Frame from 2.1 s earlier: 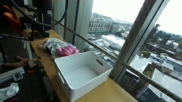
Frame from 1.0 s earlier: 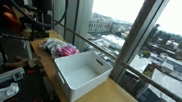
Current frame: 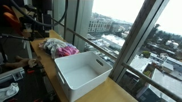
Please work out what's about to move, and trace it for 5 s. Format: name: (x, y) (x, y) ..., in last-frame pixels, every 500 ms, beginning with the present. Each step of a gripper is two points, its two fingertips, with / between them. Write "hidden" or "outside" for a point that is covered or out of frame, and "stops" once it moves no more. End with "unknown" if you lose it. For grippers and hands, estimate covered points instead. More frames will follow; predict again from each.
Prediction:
pink and orange garment: (67, 52) (67, 52) (67, 52) (67, 52) (67, 52) (67, 52) (67, 52) (68, 52) (69, 52) (72, 52) (78, 48)
white garment: (58, 50) (58, 50) (58, 50) (58, 50) (58, 50) (58, 50) (58, 50) (58, 51) (59, 52) (62, 52) (71, 50)
dark teal garment: (55, 52) (55, 52) (55, 52) (55, 52) (55, 52) (55, 52) (55, 52) (55, 52) (55, 52) (56, 53) (58, 53)
gripper: (47, 37)/(43, 31) (47, 37)/(43, 31) (47, 37)/(43, 31) (47, 37)/(43, 31) (51, 38)/(46, 33) (59, 39)/(52, 36) (63, 45)/(56, 42) (64, 53)/(56, 52) (65, 58)/(60, 57) (66, 55)/(65, 55) (76, 44)/(74, 44)

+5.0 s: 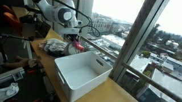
pink and orange garment: (78, 48) (89, 36) (98, 35) (91, 50) (84, 65) (80, 75) stops
white garment: (71, 50) (83, 39) (89, 39) (82, 53) (75, 68) (71, 77) stops
dark teal garment: (58, 53) (58, 53) (58, 53) (58, 53) (58, 53) (58, 53) (58, 53) (58, 53) (59, 53) (60, 52) (64, 52)
purple checkered garment: (65, 47) (66, 47) (66, 47) (66, 47) (66, 47) (66, 47) (66, 47) (66, 47) (66, 48) (67, 48) (69, 49)
light grey garment: (57, 46) (57, 46) (57, 46) (57, 46) (57, 46) (57, 46) (57, 46) (57, 46) (57, 46) (58, 46) (61, 44)
gripper: (76, 44)/(74, 44) (87, 27)/(85, 28) (94, 28)/(92, 28) (86, 53)/(84, 53) (80, 64)/(77, 64) (82, 57)/(74, 56) (72, 44)/(63, 43) (65, 48)/(58, 46) (64, 53)/(57, 51) (64, 53)/(61, 52) (66, 52)/(66, 52)

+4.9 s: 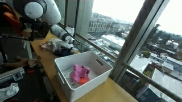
dark teal garment: (63, 52) (70, 47) (78, 42) (86, 37) (94, 27) (105, 16) (112, 6) (115, 4) (119, 20) (106, 38) (94, 53)
purple checkered garment: (69, 49) (71, 48) (74, 47) (79, 45) (86, 38) (93, 32) (101, 27) (102, 27) (104, 43) (98, 55) (93, 65)
light grey garment: (60, 45) (68, 41) (76, 37) (85, 31) (92, 19) (95, 9) (94, 3) (93, 2) (103, 19) (99, 32) (94, 45)
gripper: (66, 52)/(65, 52) (71, 48)/(71, 48) (77, 41)/(77, 41) (86, 29)/(86, 29) (94, 15)/(94, 15) outside outside outside outside (103, 28)/(103, 28) (95, 38)/(95, 38)

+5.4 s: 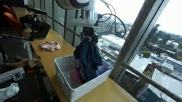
dark teal garment: (88, 58) (86, 64) (83, 70) (81, 74) stops
purple checkered garment: (92, 68) (93, 69) (93, 71) stops
light grey garment: (88, 51) (86, 56) (83, 61) (81, 64) stops
gripper: (89, 46)/(89, 46) (85, 55)/(85, 55) (84, 65)/(82, 64) (88, 64)/(81, 61) (90, 52)/(81, 50) (85, 50)/(76, 48) (74, 49)/(66, 47) (68, 49)/(58, 49) (67, 53)/(57, 54) (68, 56)/(58, 58) (70, 59)/(61, 60)

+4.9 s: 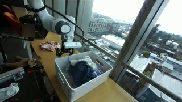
gripper: (70, 58)/(60, 60) (69, 60)/(63, 62) (67, 62)/(66, 62) (68, 60)/(68, 60) (76, 53)/(76, 53) (77, 57)/(76, 57) (80, 59)/(73, 61) (79, 51)/(69, 53) (70, 49)/(61, 48) (67, 48)/(59, 47) (65, 47)/(58, 45)

